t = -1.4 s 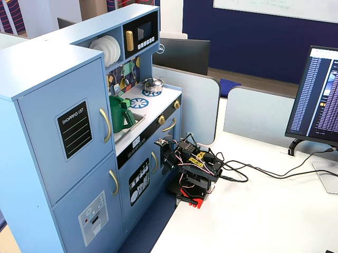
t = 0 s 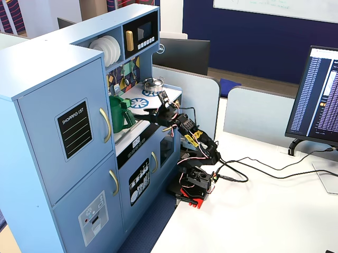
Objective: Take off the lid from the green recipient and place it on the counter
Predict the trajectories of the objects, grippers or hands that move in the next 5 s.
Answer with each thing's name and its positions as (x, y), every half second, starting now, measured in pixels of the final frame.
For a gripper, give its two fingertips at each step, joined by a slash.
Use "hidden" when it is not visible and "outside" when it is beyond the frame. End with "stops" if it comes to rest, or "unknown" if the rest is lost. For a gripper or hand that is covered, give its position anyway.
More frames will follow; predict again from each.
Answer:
green lid: (117, 102) (117, 102) (117, 102) (116, 100) (115, 98) (121, 98) (131, 99) (142, 100) (142, 104) stops
black robot gripper: (133, 116)/(143, 110) (125, 111)/(134, 103) (119, 109)/(129, 100) (118, 107)/(126, 99) (117, 102)/(123, 97) (124, 101)/(128, 97) (136, 102)/(139, 99) (147, 103)/(151, 101) (146, 106)/(150, 103) (145, 107)/(151, 104) (145, 114)/(155, 110)

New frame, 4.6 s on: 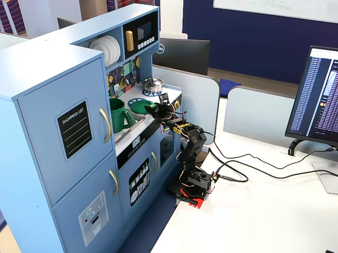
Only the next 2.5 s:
black robot gripper: (145, 107)/(152, 103) (145, 116)/(156, 111) (144, 153)/(151, 145) (149, 169)/(153, 163) (161, 177)/(161, 174) (161, 176)/(161, 174)

